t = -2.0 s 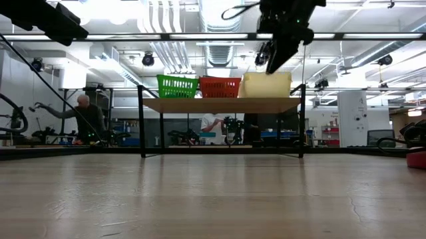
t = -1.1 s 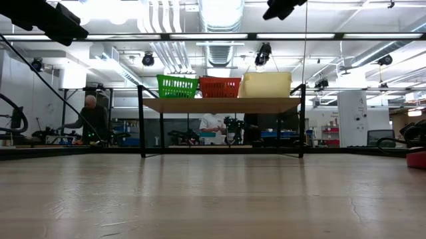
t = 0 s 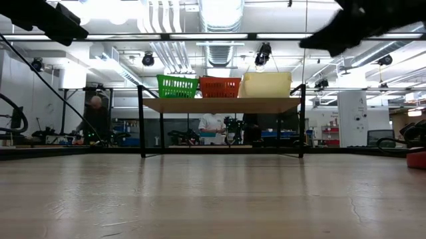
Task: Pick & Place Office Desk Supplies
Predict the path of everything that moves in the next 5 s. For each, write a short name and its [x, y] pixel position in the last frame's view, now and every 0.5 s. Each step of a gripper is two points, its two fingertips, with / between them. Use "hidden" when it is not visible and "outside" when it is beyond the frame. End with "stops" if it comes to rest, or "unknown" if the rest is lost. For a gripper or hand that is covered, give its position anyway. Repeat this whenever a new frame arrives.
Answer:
robot's left gripper: [87, 35]/[77, 28] [87, 35]/[77, 28] [87, 35]/[77, 28] [87, 35]/[77, 28] [87, 35]/[77, 28] [87, 33]/[77, 25] [75, 36]/[60, 30] [55, 44]/[32, 40] [52, 53]/[28, 49] stops
robot's right gripper: [297, 45]/[297, 45] [322, 73]/[322, 73] [330, 76]/[330, 76] stops

